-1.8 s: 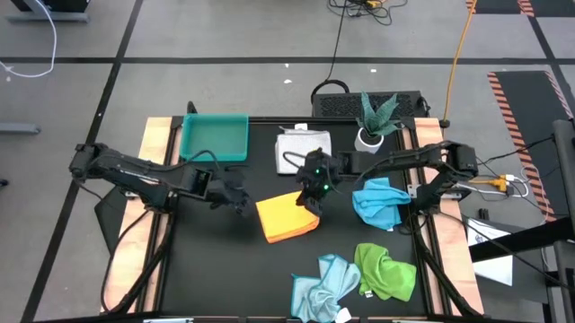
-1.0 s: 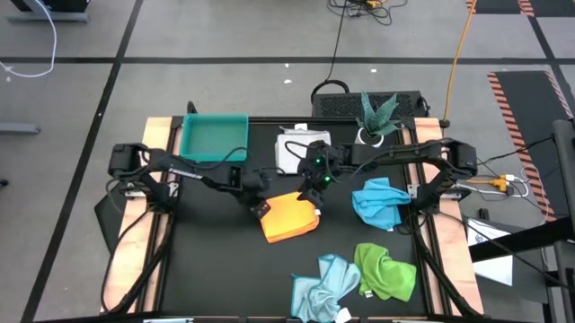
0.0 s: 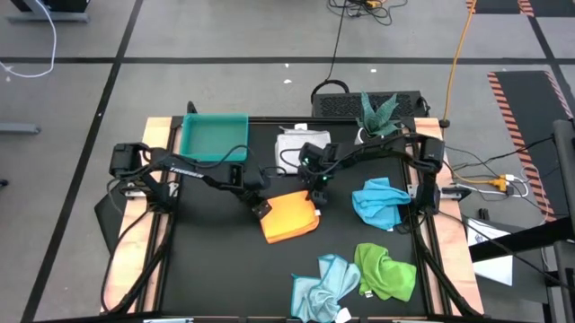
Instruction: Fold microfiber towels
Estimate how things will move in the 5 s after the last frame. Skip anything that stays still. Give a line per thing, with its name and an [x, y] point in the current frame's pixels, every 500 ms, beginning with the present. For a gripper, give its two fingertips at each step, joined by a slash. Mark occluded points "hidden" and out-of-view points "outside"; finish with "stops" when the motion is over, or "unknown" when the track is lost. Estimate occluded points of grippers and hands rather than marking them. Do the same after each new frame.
orange towel: [287, 216] [288, 219] [287, 218] [294, 191] [300, 164] [302, 158] [303, 156] [301, 150] stops
robot's left gripper: [258, 202]/[265, 209] [260, 211]/[263, 214] [262, 207]/[262, 207] [273, 179]/[273, 179] [271, 152]/[271, 152] [279, 152]/[279, 152] [277, 144]/[277, 144] [276, 135]/[279, 140] [272, 142]/[277, 148] [264, 139]/[271, 143] [264, 137]/[270, 140]
robot's right gripper: [306, 201]/[305, 194] [303, 199]/[303, 196] [300, 196]/[300, 196] [303, 183]/[303, 183] [316, 149]/[316, 149] [325, 137]/[325, 137] [325, 145]/[325, 145] [324, 137]/[327, 131] [318, 157]/[321, 151] [317, 168]/[319, 162] [319, 154]/[321, 148]

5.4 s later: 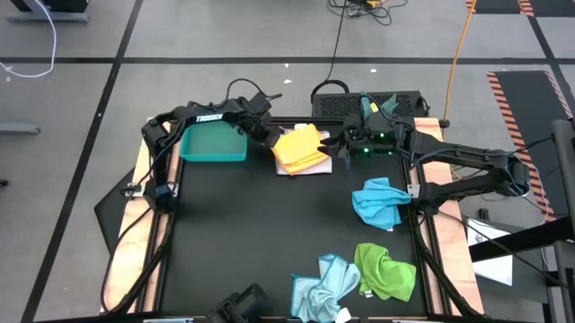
robot's left gripper: [266, 143]/[271, 145] [270, 144]/[276, 146] [273, 146]/[276, 147] [275, 146]/[276, 146] [274, 144]/[276, 145] [264, 127]/[268, 129] [260, 120]/[265, 123] stops
robot's right gripper: [318, 148]/[321, 142] [319, 150]/[321, 145] [319, 150]/[321, 144] [319, 150]/[321, 144] [323, 159]/[326, 154] [325, 163]/[330, 160] [324, 157]/[329, 155] [327, 154]/[332, 152] [324, 154]/[329, 152] [322, 154]/[327, 153] [322, 153]/[323, 152]

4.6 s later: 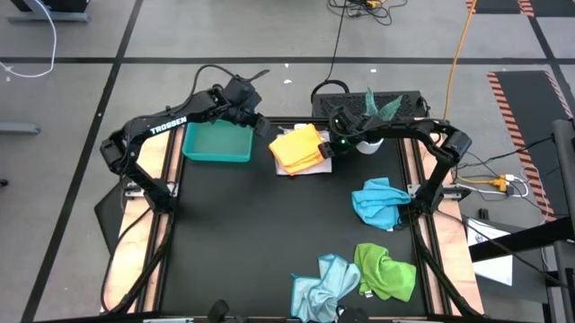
robot's left gripper: [262, 120]/[266, 123] [262, 119]/[266, 122] [262, 119]/[266, 122] [262, 119]/[266, 122] [261, 118]/[265, 121] [271, 133]/[275, 137] [270, 144]/[272, 148] [277, 145]/[280, 149] [275, 147]/[279, 149] [280, 145]/[283, 147] [278, 143]/[281, 144]
robot's right gripper: [321, 154]/[326, 152] [323, 151]/[323, 151] [323, 162]/[323, 162] [323, 163]/[324, 162] [327, 169]/[332, 165] [324, 144]/[329, 140] stops

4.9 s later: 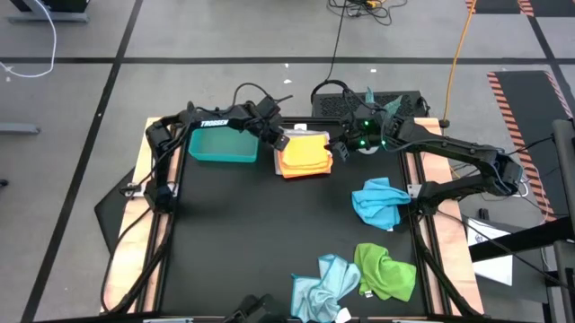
robot's left gripper: [279, 143]/[282, 145] [281, 135]/[281, 135] [275, 140]/[276, 141] [274, 143]/[279, 147] [267, 120]/[274, 126] [259, 108]/[267, 115] [266, 113]/[273, 120] [266, 113]/[273, 120] [266, 112]/[273, 121] [267, 119]/[273, 128] [267, 119]/[273, 127]
robot's right gripper: [324, 146]/[329, 142] [324, 146]/[329, 142] [324, 146]/[329, 142] [324, 149]/[328, 144] [326, 156]/[328, 151] [363, 193]/[365, 190] [371, 187]/[374, 184] [369, 186]/[372, 184] [364, 190]/[367, 188] [387, 195]/[391, 192] [394, 199]/[398, 195]

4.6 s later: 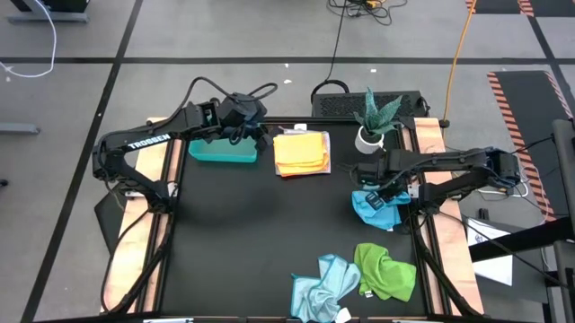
bright blue towel: [379, 203] [379, 203] [379, 203] [379, 204] [362, 201] [328, 188] [304, 160] [309, 149] [319, 150] [324, 146] [324, 147]
robot's left gripper: [267, 119]/[273, 127] [267, 119]/[273, 127] [267, 119]/[273, 126] [267, 119]/[273, 127] [267, 119]/[273, 127] [265, 120]/[272, 128] [265, 120]/[272, 128] [272, 131]/[279, 139] [289, 148]/[296, 157] [304, 152]/[311, 160] [312, 162]/[318, 171]
robot's right gripper: [391, 197]/[395, 194] [394, 199]/[398, 195] [392, 198]/[398, 193] [390, 200]/[395, 194] [384, 193]/[384, 193] [322, 174]/[322, 174] [318, 168]/[318, 168] [322, 140]/[322, 140] [328, 127]/[328, 127] stops

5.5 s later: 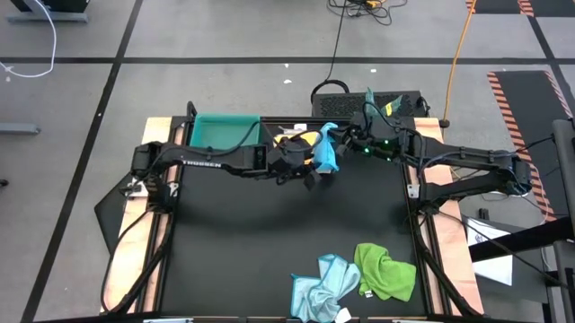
bright blue towel: [325, 149] [326, 154] [327, 159] [322, 165] [324, 146] [323, 151] [322, 157] [318, 157] [320, 159] [321, 163] [322, 171]
robot's left gripper: [315, 155]/[321, 163] [320, 154]/[321, 155] [316, 152]/[316, 152] [313, 152]/[313, 152] [315, 130]/[315, 130] [321, 136]/[321, 137] [319, 141]/[319, 142] [316, 142]/[316, 142] [314, 148]/[314, 149] stops
robot's right gripper: [328, 130]/[328, 130] [328, 130]/[328, 130] [349, 148]/[349, 148] [363, 145]/[364, 142] [331, 178]/[331, 176] [325, 167]/[326, 164] [333, 168]/[335, 163] [332, 151]/[335, 146] [343, 140]/[343, 135] [340, 153]/[339, 148] [330, 151]/[330, 148]

